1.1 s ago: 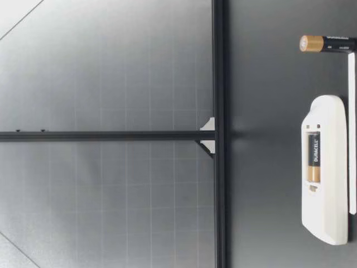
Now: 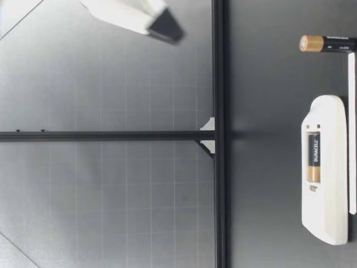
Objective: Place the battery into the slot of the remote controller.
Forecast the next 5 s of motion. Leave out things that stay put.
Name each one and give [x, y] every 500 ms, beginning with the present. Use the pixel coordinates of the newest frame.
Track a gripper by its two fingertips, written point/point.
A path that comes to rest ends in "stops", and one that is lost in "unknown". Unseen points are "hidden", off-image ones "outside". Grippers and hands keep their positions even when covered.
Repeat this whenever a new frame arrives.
black and copper AA battery: [329, 44] [329, 44] [329, 44] [329, 44] [330, 44] [324, 57] [303, 86] [283, 116] [277, 135] [292, 137] [305, 144]
robot's left gripper: outside outside outside outside outside outside outside outside [304, 248]/[304, 248] [325, 247]/[325, 247] [326, 248]/[326, 248]
robot's right gripper: [177, 29]/[177, 29] [242, 32]/[230, 42] [286, 37]/[266, 46] [316, 39]/[291, 48] [317, 37]/[299, 45] [315, 39]/[306, 43] [256, 75]/[251, 77] [250, 105]/[246, 105] [269, 111]/[263, 111] [279, 115]/[273, 115] [296, 123]/[290, 122]

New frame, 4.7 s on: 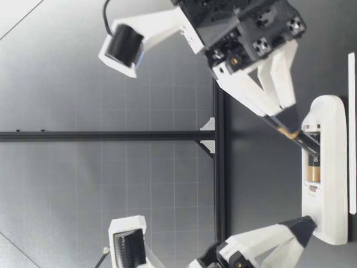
black and copper AA battery: [300, 140] [308, 147] [312, 150] [316, 152] [316, 152] [316, 152] [316, 152] [317, 155] [318, 157] stops
robot's left gripper: [325, 248]/[325, 248] [325, 248]/[325, 248] [325, 248]/[325, 248] [326, 249]/[326, 249] [326, 248]/[326, 248] [327, 251]/[327, 251] [327, 251]/[327, 251] [328, 251]/[328, 251] [328, 251]/[328, 251] [300, 222]/[300, 222] [302, 177]/[302, 177]
robot's right gripper: [288, 118]/[282, 118] [298, 125]/[291, 125] [307, 127]/[300, 127] [315, 132]/[294, 130] [243, 131]/[251, 116] [259, 103]/[269, 96] [280, 113]/[284, 110] [294, 121]/[297, 117] [307, 126]/[309, 123] [267, 102]/[269, 100] [259, 79]/[259, 77]

